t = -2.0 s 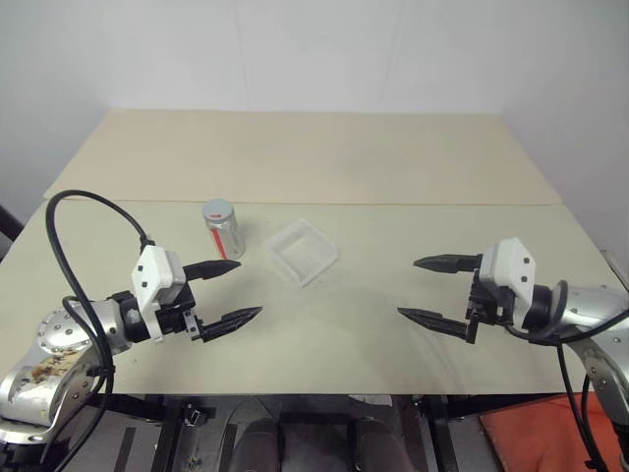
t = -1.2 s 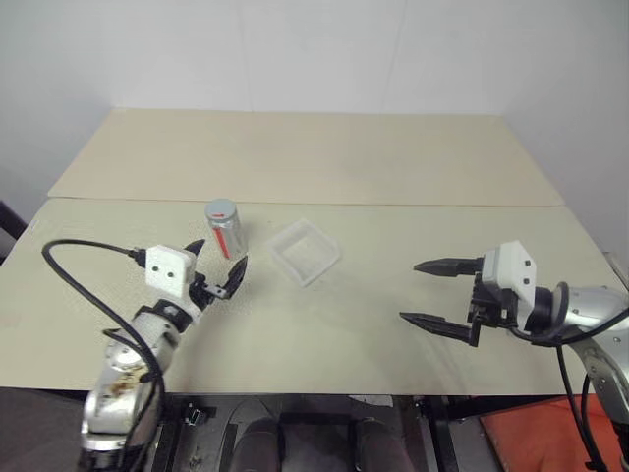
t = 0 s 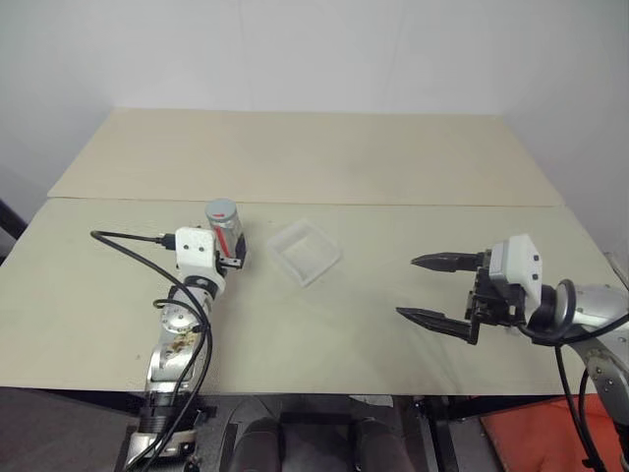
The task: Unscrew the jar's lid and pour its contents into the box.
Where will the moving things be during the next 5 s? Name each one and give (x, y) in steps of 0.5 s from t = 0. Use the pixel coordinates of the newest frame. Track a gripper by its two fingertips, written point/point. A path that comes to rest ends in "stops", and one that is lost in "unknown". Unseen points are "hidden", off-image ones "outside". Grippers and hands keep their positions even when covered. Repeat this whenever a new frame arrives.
silver jar with red stripe: (227, 232) (227, 232) (227, 232) (231, 234) (234, 247) (273, 257) (293, 262) (296, 263) (297, 271) (289, 272) (278, 266)
grey lid with red arrow: (220, 209) (220, 209) (220, 209) (225, 210) (228, 223) (269, 232) (291, 237) (294, 239) (296, 248) (288, 249) (276, 242)
left gripper: (198, 226)/(243, 233) (201, 217)/(248, 220) (203, 213)/(249, 215) (216, 212)/(244, 213) (241, 219)/(261, 238) (296, 235)/(305, 262) (323, 242)/(325, 271) (324, 244)/(327, 271) (326, 256)/(326, 287) (320, 257)/(318, 289) (310, 248)/(309, 278)
right gripper: (411, 262)/(395, 309) (410, 262)/(395, 310) (411, 262)/(396, 310) (410, 265)/(397, 313) (397, 242)/(378, 290) (337, 219)/(318, 268) (301, 210)/(284, 256) (290, 218)/(277, 253) (280, 231)/(286, 271) (279, 228)/(292, 270) (311, 203)/(305, 250)

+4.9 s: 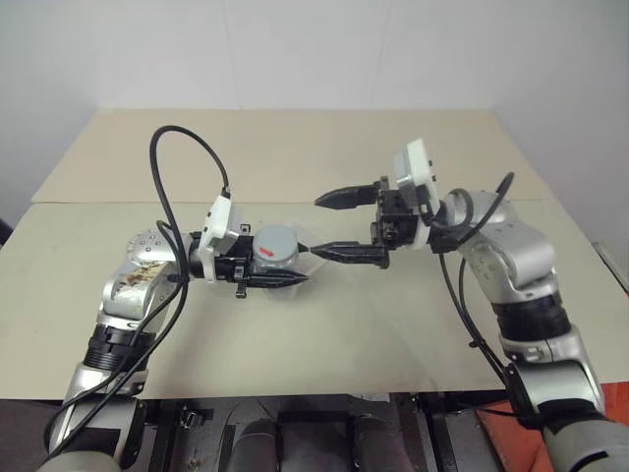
silver jar with red stripe: (278, 266) (280, 265) (282, 263) (282, 261) (279, 264) (286, 259) (288, 259) (286, 258) (280, 258) (283, 262) (285, 260)
grey lid with red arrow: (275, 243) (277, 240) (279, 238) (279, 235) (276, 240) (284, 233) (285, 232) (283, 231) (277, 231) (280, 235) (282, 233)
left gripper: (310, 249)/(309, 278) (311, 247)/(311, 275) (312, 245)/(313, 273) (311, 243)/(313, 270) (310, 248)/(310, 276) (316, 241)/(318, 268) (318, 241)/(319, 267) (316, 240)/(318, 266) (311, 239)/(311, 265) (313, 244)/(314, 270) (316, 243)/(316, 269)
right gripper: (313, 203)/(309, 250) (301, 204)/(291, 250) (289, 205)/(273, 251) (287, 209)/(268, 254) (339, 194)/(317, 231) (305, 194)/(284, 239) (276, 202)/(255, 246) (276, 200)/(258, 245) (321, 195)/(304, 234) (314, 200)/(300, 248) (272, 197)/(253, 246)

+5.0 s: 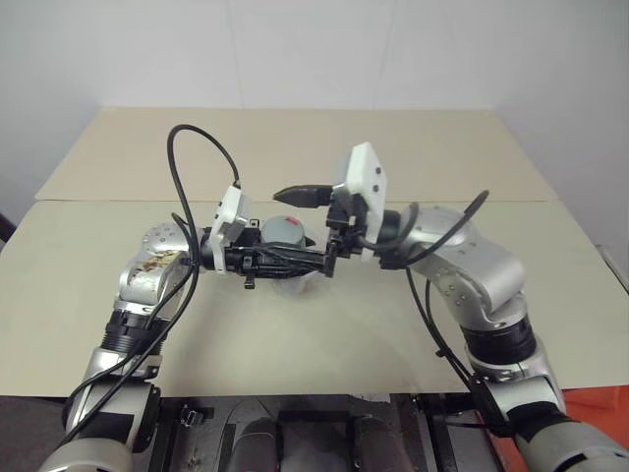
grey lid with red arrow: (282, 233) (281, 233) (281, 231) (279, 231) (279, 233) (280, 234) (281, 234) (282, 235) (290, 217) (297, 198) (313, 184)
left gripper: (316, 243)/(316, 269) (313, 243)/(314, 269) (313, 241)/(314, 268) (312, 241)/(313, 267) (312, 242)/(313, 268) (312, 243)/(314, 269) (313, 244)/(315, 270) (313, 244)/(316, 270) (312, 248)/(313, 274) (311, 252)/(311, 278) (310, 256)/(310, 281)
right gripper: (272, 197)/(253, 246) (263, 193)/(241, 239) (280, 198)/(260, 244) (318, 188)/(296, 228) (329, 196)/(309, 237) (312, 202)/(292, 245) (293, 205)/(272, 249) (277, 206)/(257, 251) (285, 191)/(265, 230) (292, 175)/(274, 209) (307, 163)/(289, 190)

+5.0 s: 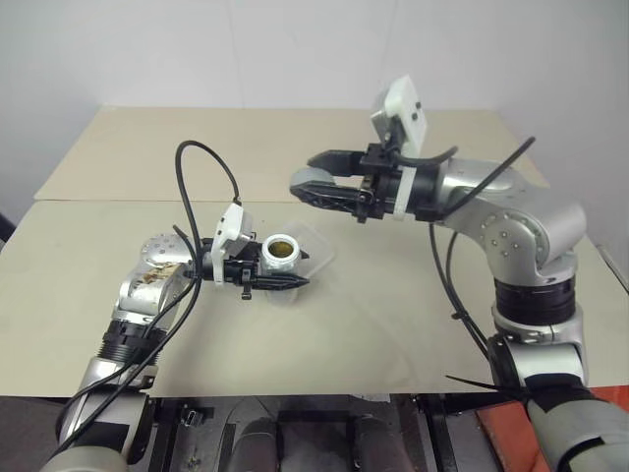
silver jar with red stripe: (282, 269) (260, 246) (255, 219) (264, 195) (278, 192) (291, 189) (263, 170) (255, 205) (237, 190) (267, 192) (299, 198)
grey lid with red arrow: (313, 184) (363, 247) (374, 263) (378, 266) stops
left gripper: (310, 256)/(310, 281) (284, 229)/(290, 252) (271, 197)/(280, 221) (278, 170)/(282, 196) (299, 178)/(298, 200) (319, 187)/(314, 205) (276, 152)/(291, 171) (264, 182)/(282, 200) (244, 169)/(265, 187) (282, 185)/(289, 199) (322, 204)/(317, 213)
right gripper: (307, 163)/(289, 190) (365, 230)/(345, 247) (378, 252)/(360, 279) (376, 257)/(361, 293) (374, 248)/(359, 284) (372, 239)/(357, 274) (373, 239)/(357, 274) (372, 242)/(354, 277) (373, 241)/(356, 277) (375, 236)/(356, 271) (374, 230)/(354, 265)

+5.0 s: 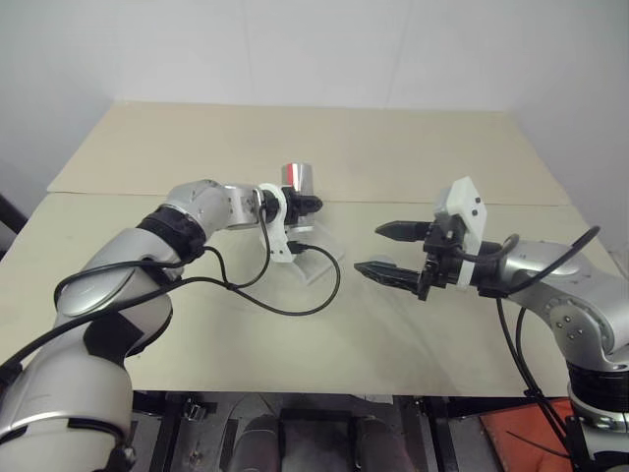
silver jar with red stripe: (299, 198) (282, 171) (248, 184) (233, 223) (255, 188) (284, 134) (294, 173) (277, 175) (259, 176) (248, 201) (244, 222)
left gripper: (322, 204)/(317, 213) (309, 164)/(307, 183) (255, 164)/(272, 182) (233, 196)/(256, 210) (267, 171)/(278, 186) (311, 130)/(309, 147) (313, 172)/(315, 187) (285, 163)/(297, 183) (258, 154)/(279, 178) (243, 185)/(270, 201) (235, 213)/(268, 229)
right gripper: (374, 230)/(354, 265) (376, 231)/(355, 264) (388, 235)/(364, 265) (411, 241)/(387, 271) (412, 237)/(387, 268) (407, 230)/(381, 263) (402, 227)/(376, 260) (401, 222)/(375, 255) (399, 218)/(374, 251) (401, 222)/(376, 254) (400, 226)/(376, 259)

